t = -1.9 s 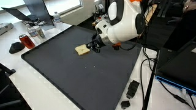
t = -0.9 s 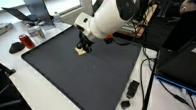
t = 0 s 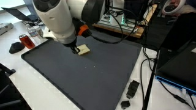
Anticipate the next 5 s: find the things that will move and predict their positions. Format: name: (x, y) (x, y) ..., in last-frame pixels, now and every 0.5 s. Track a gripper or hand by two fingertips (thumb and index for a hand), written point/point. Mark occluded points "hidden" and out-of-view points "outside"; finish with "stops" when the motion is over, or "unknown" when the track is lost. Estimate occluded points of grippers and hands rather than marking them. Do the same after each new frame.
human hand on the left: (172, 3)/(173, 7) (161, 9)/(162, 14) (159, 2)/(159, 6) outside outside outside outside outside outside outside outside
gripper: (73, 49)/(75, 51) (70, 48)/(71, 49) (68, 50)/(70, 51) (68, 54)/(69, 55) (67, 52)/(68, 53) (70, 48)/(72, 48) (74, 45)/(75, 45) (76, 43)/(77, 43) (77, 43)/(78, 43) (79, 44)/(80, 43) (79, 44)/(79, 43)

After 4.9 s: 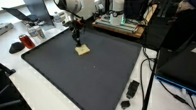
gripper: (79, 44)/(79, 43) (81, 42)/(82, 41) (84, 37)/(85, 36) (85, 31)/(86, 31) (86, 28)/(87, 28) (89, 33)/(90, 34) (90, 40)/(90, 40) (82, 37)/(83, 37) (80, 35)/(80, 36) (73, 28)/(73, 28) (71, 24)/(72, 25)

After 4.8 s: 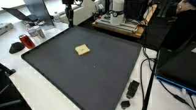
gripper: (70, 24)/(71, 24) (73, 25)/(74, 26) (73, 25)/(74, 26) (79, 29)/(80, 30) (83, 37)/(85, 38) (83, 38)/(85, 39) (85, 42)/(86, 43) (83, 44)/(85, 45) (82, 46)/(84, 47) (82, 47)/(84, 48) (82, 48)/(84, 49)

